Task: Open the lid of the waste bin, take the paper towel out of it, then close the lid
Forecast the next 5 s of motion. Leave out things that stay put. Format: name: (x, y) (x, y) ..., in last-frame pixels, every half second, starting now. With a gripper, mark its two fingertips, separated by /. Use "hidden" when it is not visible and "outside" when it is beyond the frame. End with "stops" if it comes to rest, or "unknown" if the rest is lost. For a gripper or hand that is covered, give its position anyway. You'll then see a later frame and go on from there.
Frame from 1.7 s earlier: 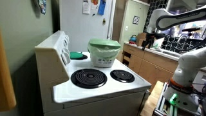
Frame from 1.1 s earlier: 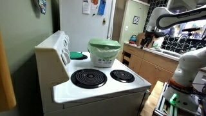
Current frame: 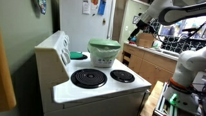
gripper: (131, 38)/(128, 40) (124, 36)/(123, 39) (115, 40)/(117, 45) (113, 39)/(115, 45) (110, 41)/(112, 49) (110, 41)/(111, 50) (108, 41)/(109, 49) (108, 41)/(108, 50) (108, 42)/(108, 50) (108, 41)/(107, 50) (108, 39)/(107, 47)

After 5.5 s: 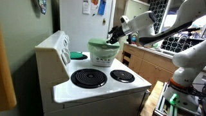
green bin lid: (104, 43) (104, 43) (104, 43) (104, 43) (104, 43) (104, 43) (104, 41) (104, 40) (104, 38) (104, 36) (104, 34)
gripper: (108, 34)/(107, 43) (107, 36)/(106, 45) (106, 40)/(105, 49) (106, 42)/(106, 50) (106, 41)/(105, 50) (106, 40)/(105, 49) (106, 37)/(105, 46) (107, 34)/(105, 43) (107, 31)/(105, 40) (108, 27)/(105, 35) (109, 25)/(105, 32)

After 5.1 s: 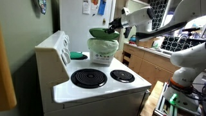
green bin lid: (104, 34) (105, 32) (105, 30) (105, 29) stops
gripper: (109, 25)/(105, 32) (110, 22)/(105, 29) (111, 19)/(106, 25) (112, 18)/(107, 23) (114, 15)/(108, 20) (115, 14)/(109, 18) (114, 14)/(108, 18) (114, 14)/(107, 19) (118, 15)/(111, 17) (120, 17)/(114, 18) (120, 20)/(114, 20)

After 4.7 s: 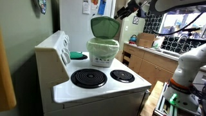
white paper towel: hidden hidden hidden hidden hidden hidden hidden (99, 43) (100, 34) (105, 41) (106, 51)
gripper: (120, 19)/(115, 19) (120, 21)/(114, 21) (113, 35)/(107, 35) (110, 42)/(103, 41) (106, 46)/(99, 45) (102, 49)/(97, 48) (98, 48)/(98, 48) (98, 40)/(98, 40) (100, 21)/(100, 21) (107, 25)/(107, 25) (106, 42)/(106, 41)

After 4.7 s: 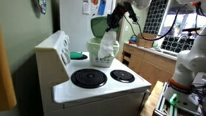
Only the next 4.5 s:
white paper towel: (107, 45) (106, 54) (105, 63) (104, 69) stops
gripper: (107, 32)/(107, 32) (107, 44)/(107, 44) (109, 44)/(106, 43) (110, 36)/(103, 34) (110, 35)/(103, 32) (108, 28)/(103, 25) (107, 24)/(104, 21) (111, 13)/(110, 13) (113, 15)/(111, 16) (111, 18)/(109, 19)

